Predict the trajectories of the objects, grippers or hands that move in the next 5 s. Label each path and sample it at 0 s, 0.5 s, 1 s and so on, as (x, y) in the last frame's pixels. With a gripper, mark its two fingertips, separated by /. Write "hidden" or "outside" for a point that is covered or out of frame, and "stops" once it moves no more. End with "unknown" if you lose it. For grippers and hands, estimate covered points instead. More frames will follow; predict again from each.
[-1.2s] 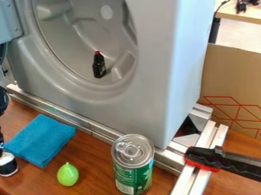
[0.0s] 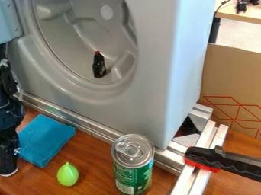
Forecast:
black and white toy cupcake: (7, 164) (7, 164) (4, 150) (11, 116) (28, 83) (38, 80) (43, 82) (61, 77) (71, 69) (65, 63) (65, 59)
black robot gripper: (8, 173)/(0, 164) (9, 173)/(0, 164) (6, 158)/(0, 150) (14, 124)/(5, 116) (31, 92)/(18, 84) (41, 89)/(29, 81) (46, 91)/(33, 83) (64, 87)/(52, 78) (74, 79)/(62, 70) (69, 72)/(56, 64) (70, 68)/(57, 60)

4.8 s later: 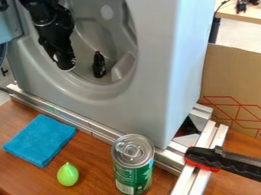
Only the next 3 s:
black and white toy cupcake: (64, 60) (67, 59) (75, 60) (83, 61) (88, 62) stops
black robot gripper: (69, 69)/(56, 61) (72, 68)/(60, 60) (78, 69)/(66, 61) (84, 71)/(71, 62) (77, 75)/(65, 65) (54, 90)/(39, 79) (50, 107)/(32, 96)

